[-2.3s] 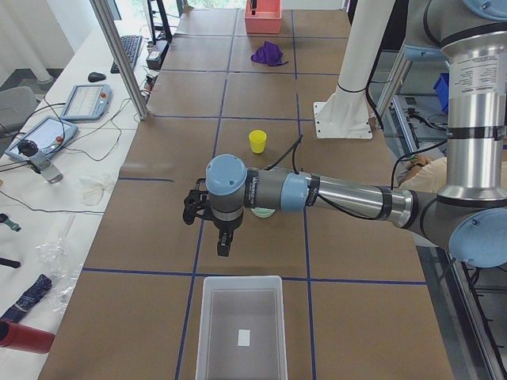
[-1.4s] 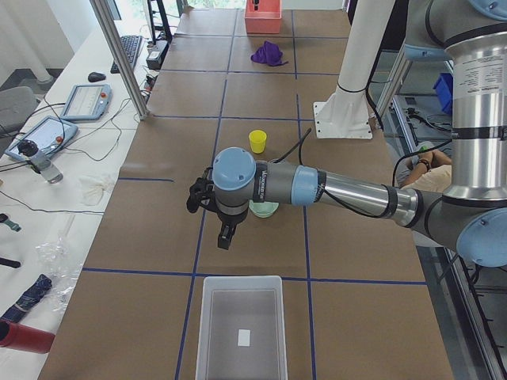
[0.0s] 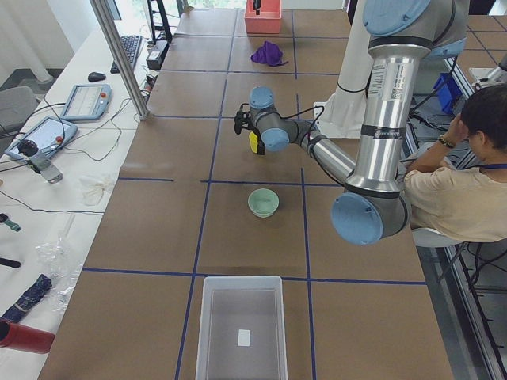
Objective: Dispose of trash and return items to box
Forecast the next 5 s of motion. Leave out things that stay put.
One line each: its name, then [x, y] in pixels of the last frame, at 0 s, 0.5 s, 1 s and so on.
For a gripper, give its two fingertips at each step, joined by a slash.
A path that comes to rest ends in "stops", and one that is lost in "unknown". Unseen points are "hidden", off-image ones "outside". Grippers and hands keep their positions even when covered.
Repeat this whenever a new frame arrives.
yellow cup: [257, 141] [257, 141] [257, 141] [257, 141] [250, 145] [242, 150] [235, 174] [232, 250] [234, 301] [243, 305] [253, 309]
robot's left gripper: [262, 154]/[265, 135] [258, 156]/[260, 139] [256, 154]/[259, 138] [260, 158]/[262, 145] [260, 149]/[261, 148] [245, 139]/[245, 138] [231, 182]/[232, 181] [218, 268]/[219, 267] [227, 324]/[227, 322] [245, 328]/[245, 327] [252, 324]/[252, 323]

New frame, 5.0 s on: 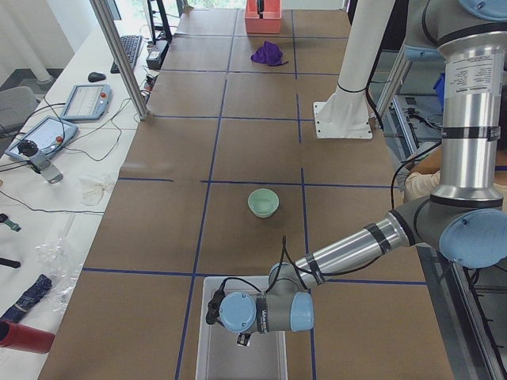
purple cloth: [268, 54] [268, 54] [268, 54] [268, 54] [268, 54] [268, 54] [268, 54] [268, 54] [268, 49] [269, 36] [266, 17]
robot's left gripper: [252, 324]/[252, 322] [252, 323]/[253, 320] [245, 327]/[253, 306] [229, 320]/[243, 292] [229, 300]/[242, 271] [232, 268]/[241, 240] [234, 248]/[242, 222] [235, 244]/[243, 218] [239, 233]/[246, 209] [243, 225]/[250, 201] [243, 225]/[250, 201]
robot's right gripper: [262, 21]/[260, 17] [262, 22]/[260, 17] [262, 22]/[260, 17] [262, 22]/[260, 18] [262, 21]/[261, 17] [267, 28]/[267, 24] [271, 44]/[271, 38] [267, 53]/[268, 47] [270, 52]/[270, 51] [267, 29]/[267, 29] [264, 3]/[264, 3]

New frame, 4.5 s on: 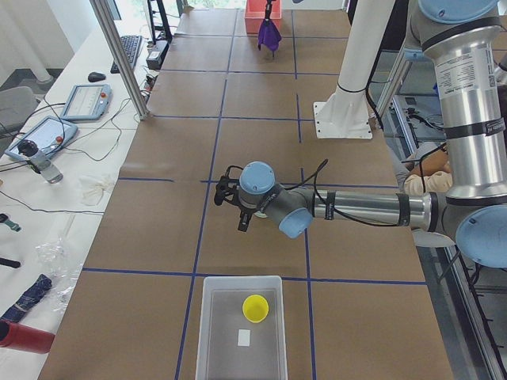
purple cloth: [269, 36] [266, 17] [264, 1] [268, 2] [267, 7] [266, 13] stops
robot's left gripper: [243, 225]/[250, 201] [243, 225]/[250, 201] [246, 224]/[252, 201] [251, 219]/[257, 196] [253, 220]/[259, 198] [253, 227]/[258, 206] [259, 228]/[262, 208] [260, 228]/[264, 210] [262, 223]/[264, 215] [264, 219]/[264, 217] [262, 204]/[263, 203]
robot's right gripper: [267, 29]/[267, 29] [264, 3]/[264, 3] outside outside outside [267, 3]/outside stops

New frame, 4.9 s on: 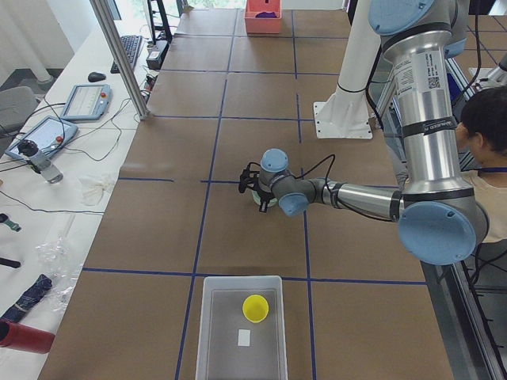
pale green bowl: [267, 192] [261, 205] [254, 266] [252, 313] [254, 344] [256, 364] [257, 365] stops
robot's left gripper: [263, 207]/[263, 206] [252, 219]/[253, 218] [245, 285]/[245, 284] [225, 341]/[226, 340] [232, 372]/[233, 371] outside outside [242, 371]/[251, 344] [229, 304]/[238, 273] [235, 255]/[244, 228] [234, 249]/[243, 222]
robot's right gripper: [267, 6]/[266, 1] [267, 6]/[266, 2] [261, 4]/[260, 0] [259, 3]/outside [259, 4]/outside [260, 5]/[259, 1] [260, 6]/[260, 2] [261, 6]/[260, 2] [258, 0]/outside [261, 2]/outside [264, 2]/outside

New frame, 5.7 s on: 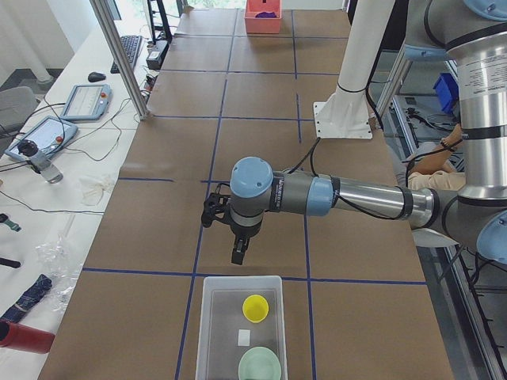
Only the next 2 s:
robot's left gripper: [238, 260]/[247, 232] [238, 259]/[246, 231] [230, 260]/[239, 232] [225, 263]/[234, 235] [229, 273]/[237, 244]

